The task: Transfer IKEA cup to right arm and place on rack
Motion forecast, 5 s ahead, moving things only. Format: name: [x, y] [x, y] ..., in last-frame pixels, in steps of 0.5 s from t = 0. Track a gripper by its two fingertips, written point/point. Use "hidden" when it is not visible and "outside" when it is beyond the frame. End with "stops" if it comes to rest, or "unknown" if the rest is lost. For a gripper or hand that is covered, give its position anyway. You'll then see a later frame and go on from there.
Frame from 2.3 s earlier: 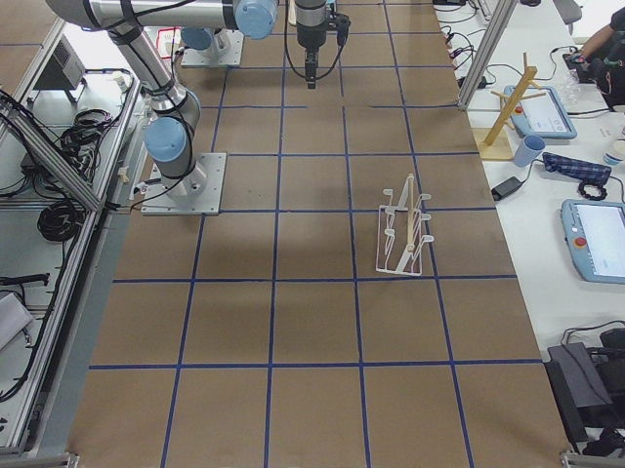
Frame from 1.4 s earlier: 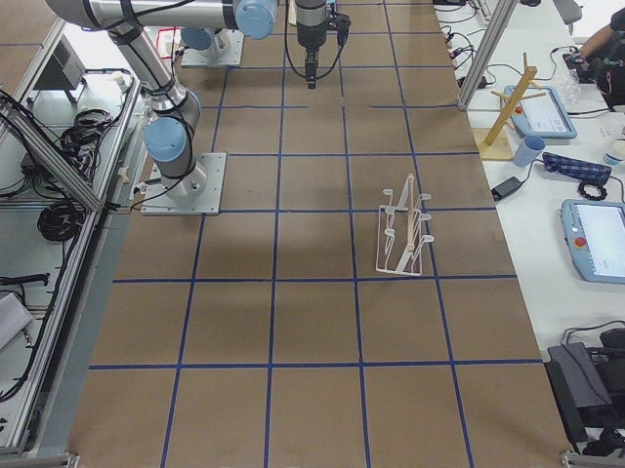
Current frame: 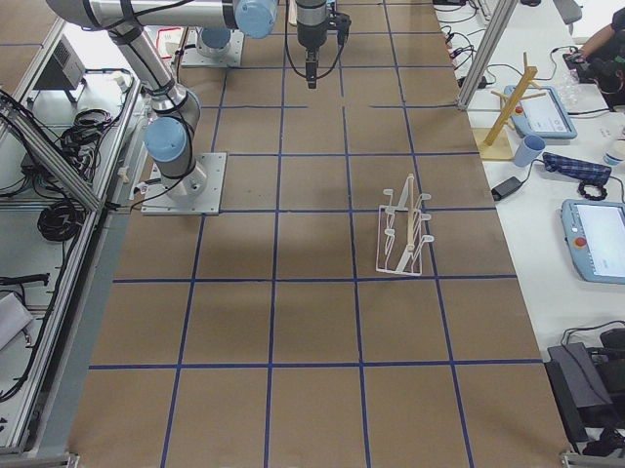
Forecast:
robot's right gripper: [314, 68]/[312, 89] [315, 67]/[313, 87] [315, 67]/[314, 88] [318, 68]/[317, 88] [318, 68]/[316, 88] [318, 68]/[316, 88] [318, 68]/[316, 88] [318, 66]/[317, 87] [320, 64]/[318, 85] [324, 34]/[321, 62] outside/[322, 19]

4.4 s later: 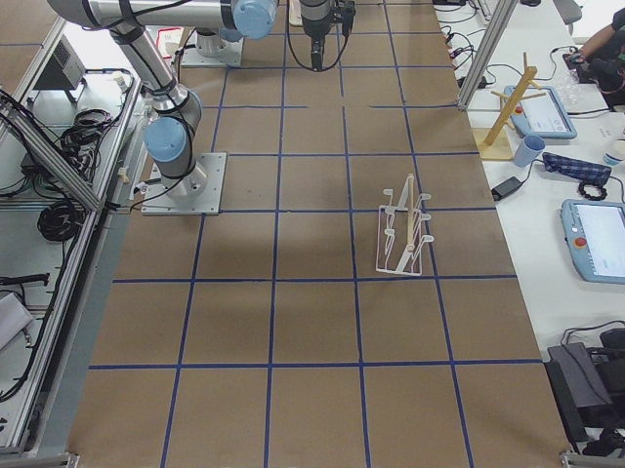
robot's right gripper: [323, 45]/[320, 70] outside/[322, 28] outside/[318, 3] outside outside/[326, 1] outside/[332, 5] outside/[327, 3] outside outside outside outside

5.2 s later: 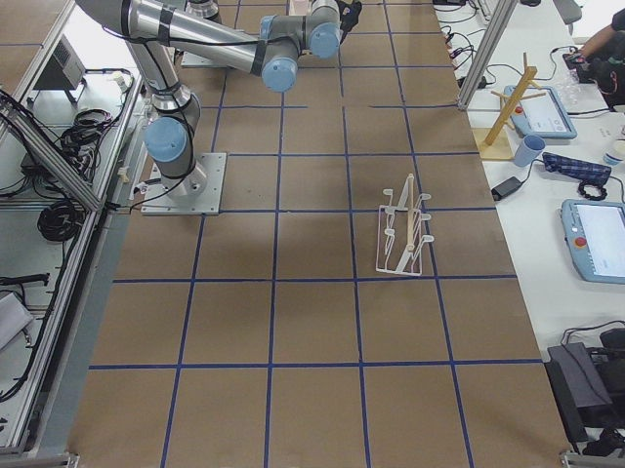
yellow cup: hidden hidden hidden hidden [334, 46] [336, 78] [338, 114] [354, 136] [369, 158] [382, 173] [386, 180]
robot's left gripper: outside outside outside outside outside [342, 8]/[348, 3] [352, 9]/[354, 18] outside outside stops
robot's right gripper: outside outside outside outside/[335, 6] [340, 27]/[332, 48] [337, 73]/[332, 91] [340, 107]/[338, 121] [355, 139]/[356, 153] [372, 156]/[374, 171] [383, 163]/[385, 177] [386, 171]/[388, 186]

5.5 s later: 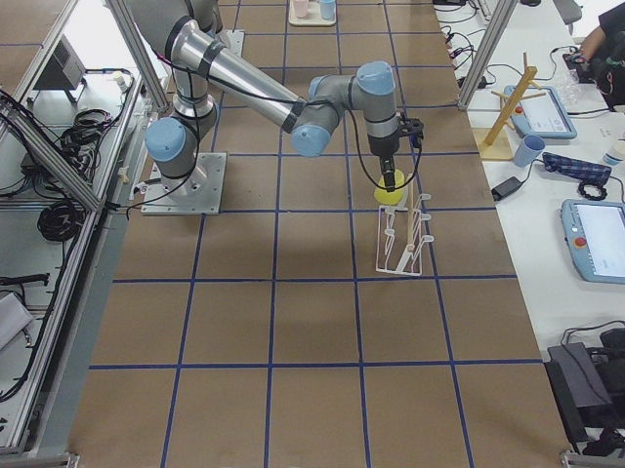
yellow cup: [390, 187] [389, 190] [388, 193] [387, 196] [385, 199] stops
robot's right gripper: [389, 177]/[391, 192] [390, 180]/[391, 195] [389, 183]/[391, 199] [388, 185]/[390, 201] [387, 181]/[390, 202] [378, 167]/[380, 189] [337, 121]/[336, 144] [316, 85]/[313, 108] [307, 70]/[305, 91] stops

